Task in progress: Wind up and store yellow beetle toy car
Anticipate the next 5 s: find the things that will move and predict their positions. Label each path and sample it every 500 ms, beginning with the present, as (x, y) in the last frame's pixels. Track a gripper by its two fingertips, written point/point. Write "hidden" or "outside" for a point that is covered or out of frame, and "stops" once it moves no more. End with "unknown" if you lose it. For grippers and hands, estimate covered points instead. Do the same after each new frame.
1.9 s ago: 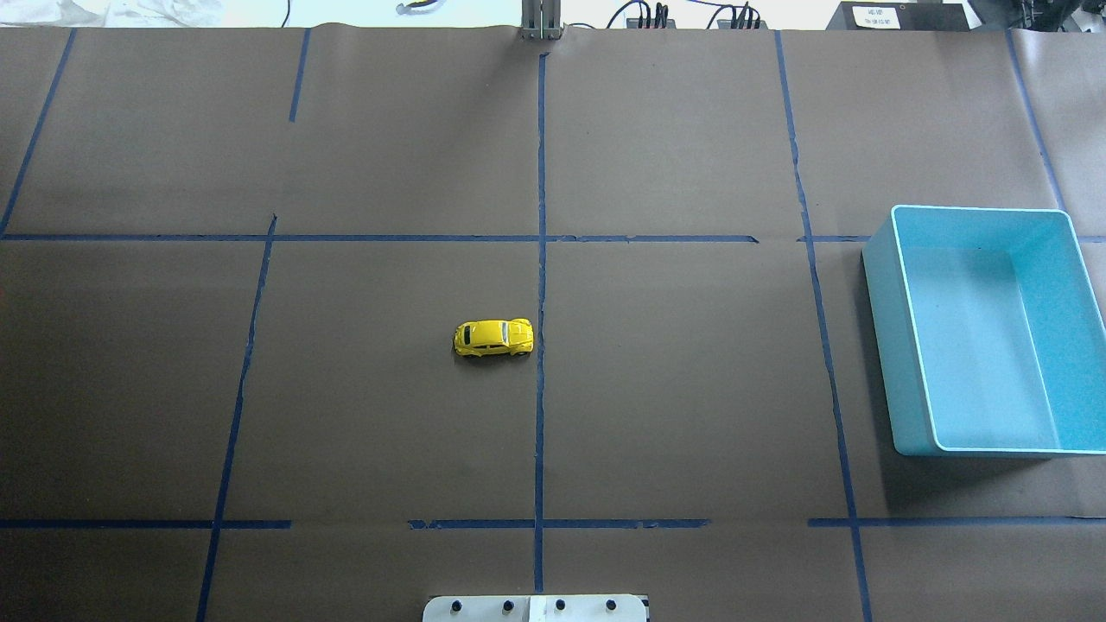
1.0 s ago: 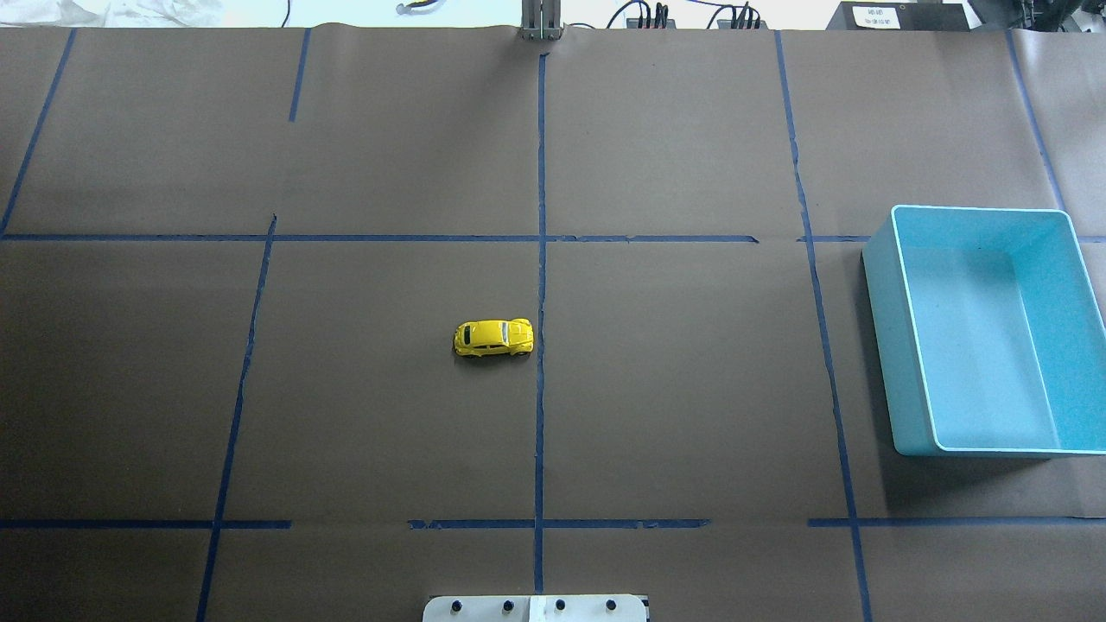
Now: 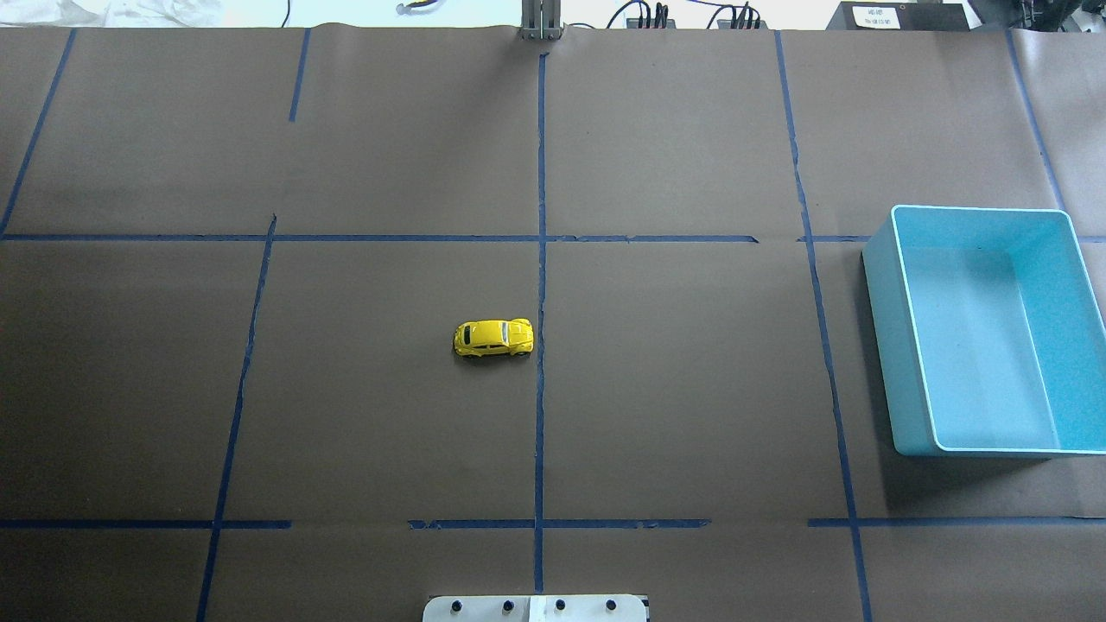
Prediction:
robot's left gripper: outside outside outside/(24, 195) (177, 185)/(207, 234) (359, 277)/(375, 336) (452, 322)/(466, 387) (465, 306)/(470, 372) (473, 296)/(478, 358) (486, 306)/(495, 367) stops

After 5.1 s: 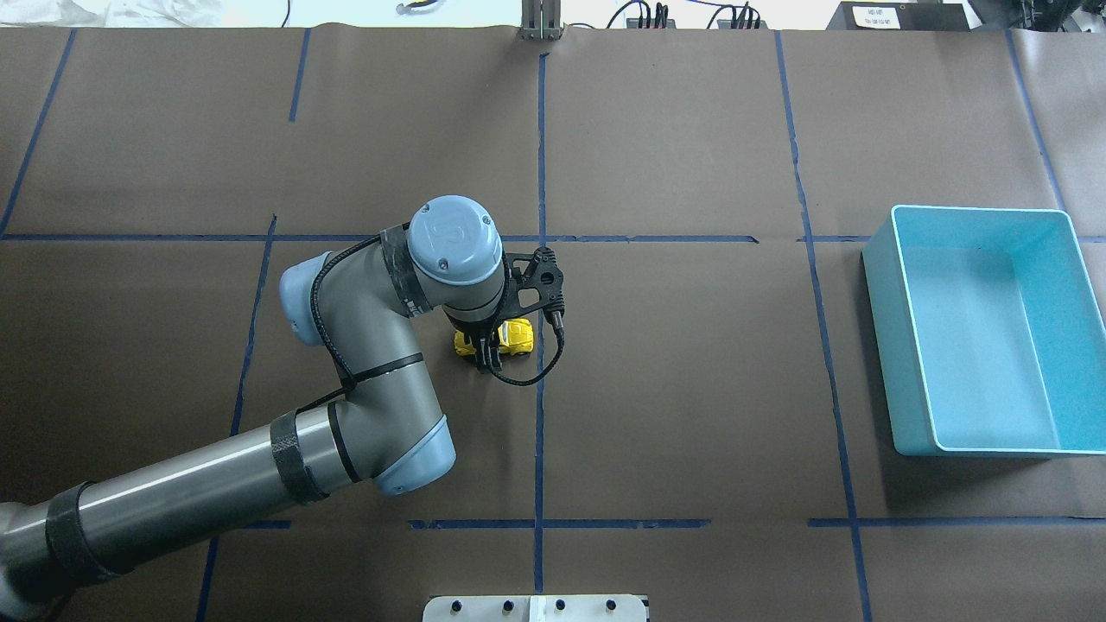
yellow beetle toy car: (494, 337) (496, 328) (497, 318) (499, 308) (508, 305) (518, 303) (517, 305) (515, 308) stops
robot's left gripper: (485, 308)/(493, 361) (492, 321)/(496, 351) (494, 302)/(494, 332) (500, 292)/(500, 321) (510, 289)/(509, 318) (517, 289)/(515, 319) (516, 294)/(514, 323) (513, 295)/(511, 324) stops

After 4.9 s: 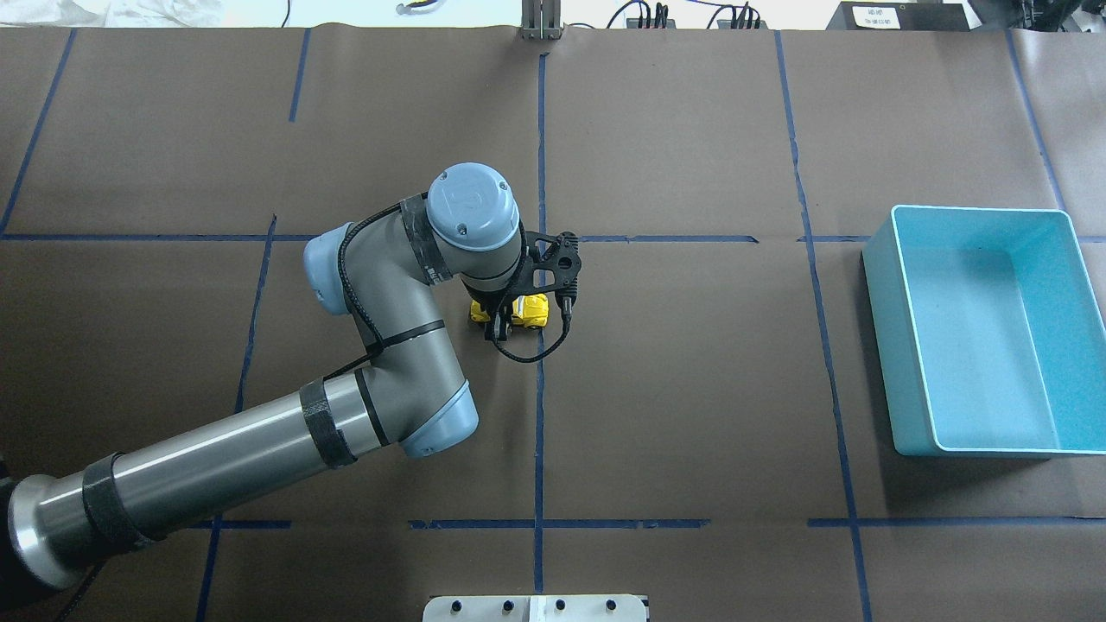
yellow beetle toy car: (510, 309) (505, 310) (500, 311) (494, 311) (489, 311) (483, 312) (474, 314) (468, 315) (462, 317) (454, 318) (447, 318)
robot's left gripper: (508, 296)/(506, 325) (503, 298)/(501, 327) (498, 299)/(497, 328) (492, 300)/(490, 329) (485, 300)/(483, 329) (481, 301)/(479, 330) (472, 302)/(469, 332) (465, 304)/(463, 334) (459, 306)/(456, 335) (454, 304)/(451, 334) (445, 306)/(443, 335)

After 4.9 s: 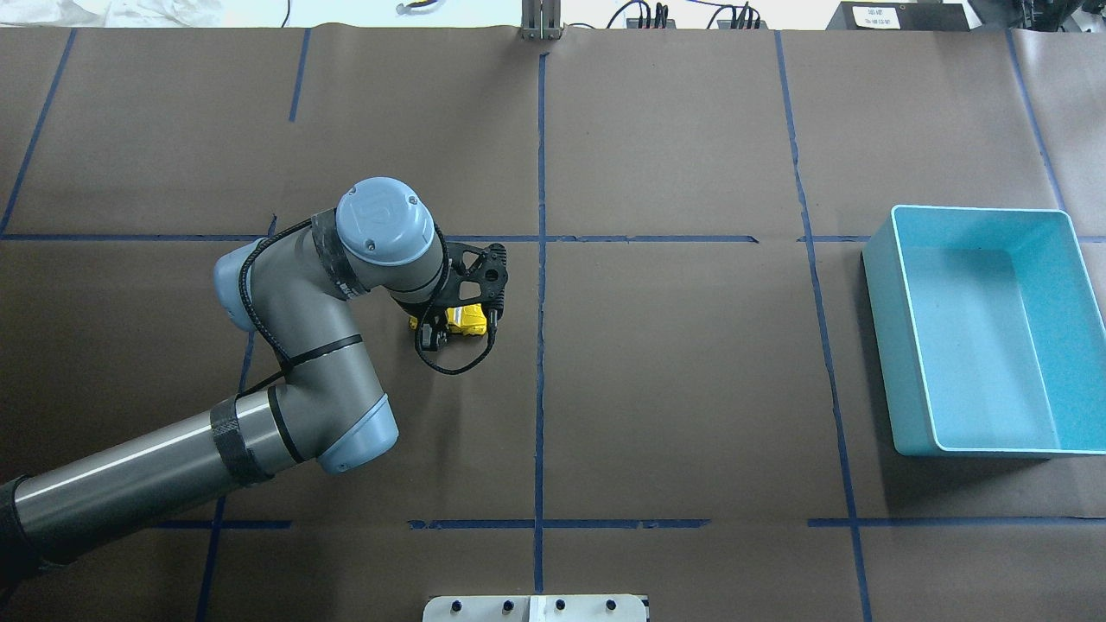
yellow beetle toy car: (448, 318) (443, 320) (439, 322) (475, 324) (605, 328) (735, 329) (829, 330) stops
robot's left gripper: (447, 305)/(444, 334) (440, 307)/(437, 336) (435, 309)/(432, 338) (436, 290)/(430, 350) (433, 288)/(427, 348) (432, 288)/(426, 348) (412, 270)/(407, 330) (306, 186)/(311, 245) (119, 127)/(142, 180) outside outside
robot's right gripper: outside outside outside outside outside outside outside (1050, 140)/outside (978, 153)/(1033, 108) (912, 214)/(931, 149) (861, 326)/(860, 260)

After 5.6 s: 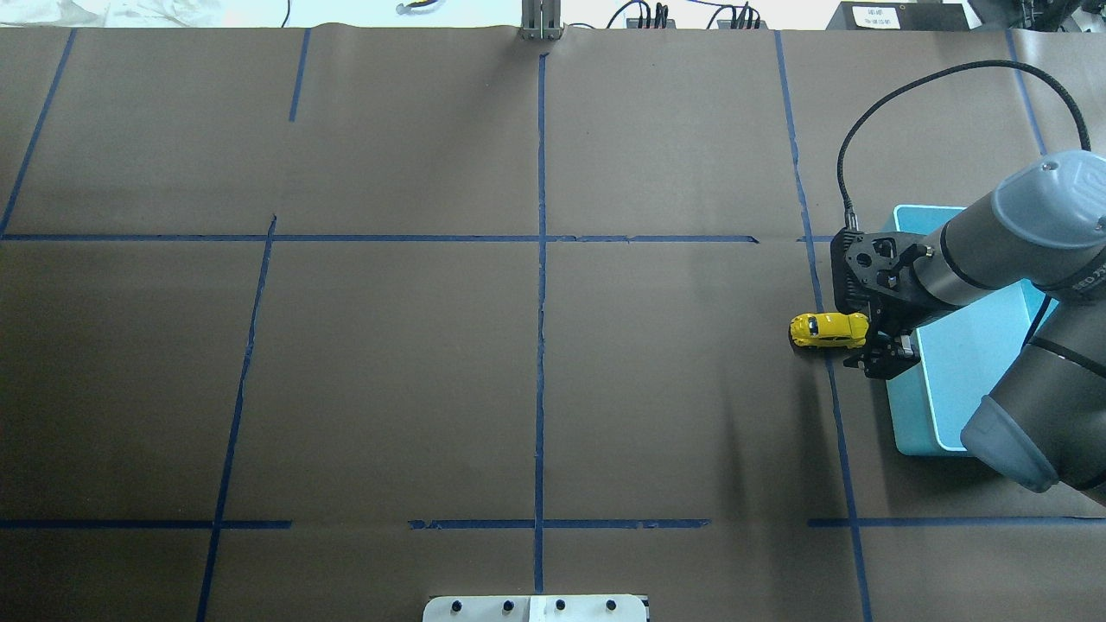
yellow beetle toy car: (829, 330) (829, 330) (829, 330) (829, 330) (828, 330) (822, 328) (816, 327) (819, 292) (894, 257) (1001, 263) (1030, 282)
robot's right gripper: (853, 362)/(847, 298) (856, 359)/(850, 296) (848, 353)/(841, 291) (844, 355)/(836, 294) (844, 357)/(837, 297) (839, 369)/(830, 309) (826, 353)/(822, 323) (808, 312)/(805, 280) (889, 276)/(886, 239) (1022, 281)/(1014, 245) (1042, 301)/(1034, 267)

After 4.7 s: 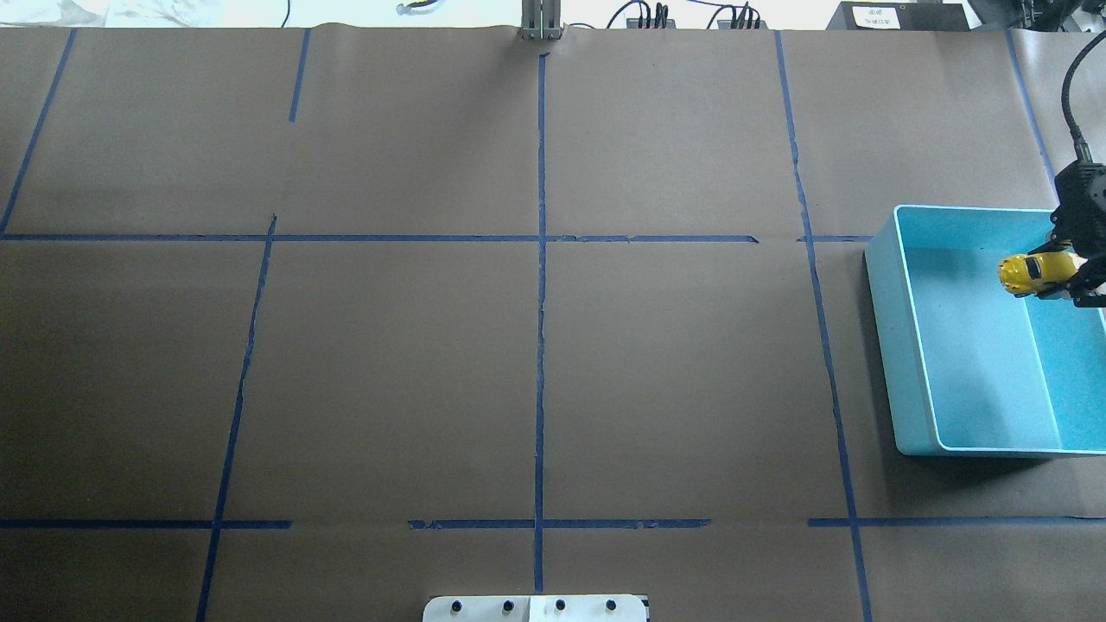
yellow beetle toy car: (1042, 273) (1009, 295) (967, 324) (964, 342) (962, 361) stops
robot's right gripper: (1048, 292)/(1039, 257) (1014, 310)/(1008, 278) (961, 346)/(959, 316) (964, 371)/(961, 341) (963, 382)/(957, 342) (975, 379)/(968, 314) (1094, 318)/(1104, 251) outside outside outside outside

